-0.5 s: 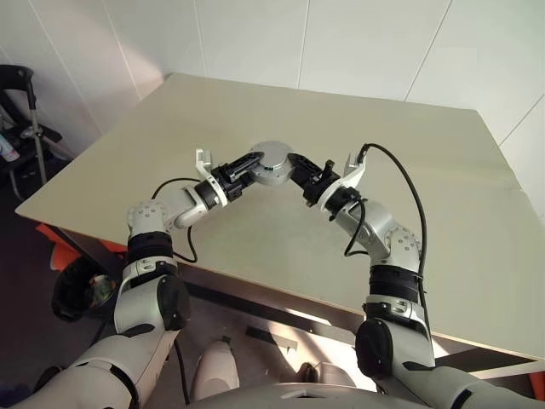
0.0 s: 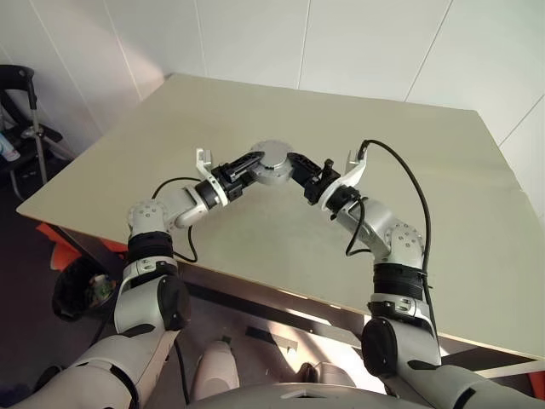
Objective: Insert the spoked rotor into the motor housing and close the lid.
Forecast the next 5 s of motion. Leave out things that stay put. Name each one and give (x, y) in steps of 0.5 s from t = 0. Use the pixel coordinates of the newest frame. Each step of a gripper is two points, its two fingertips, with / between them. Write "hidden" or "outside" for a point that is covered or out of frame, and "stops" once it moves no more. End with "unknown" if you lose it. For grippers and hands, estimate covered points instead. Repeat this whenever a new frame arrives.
round silver motor housing: (272, 162) (260, 162) (249, 162) (217, 161) (200, 169) (203, 176) (209, 187) (209, 193) stops
left gripper: (265, 153)/(260, 171) (254, 153)/(249, 171) (243, 153)/(239, 171) (211, 153)/(209, 171) (196, 161)/(195, 178) (199, 168)/(198, 185) (204, 178)/(202, 194) (204, 176)/(198, 202) (222, 193)/(215, 217) (245, 199)/(231, 210) (248, 186)/(224, 176)
right gripper: (287, 153)/(286, 170) (296, 153)/(297, 165) (305, 153)/(307, 160) (318, 148)/(320, 154) (320, 146)/(323, 152) (314, 154)/(317, 160) (296, 178)/(300, 181) (296, 176)/(300, 180) (296, 175)/(299, 179) (297, 187)/(304, 186) (300, 215)/(317, 207)

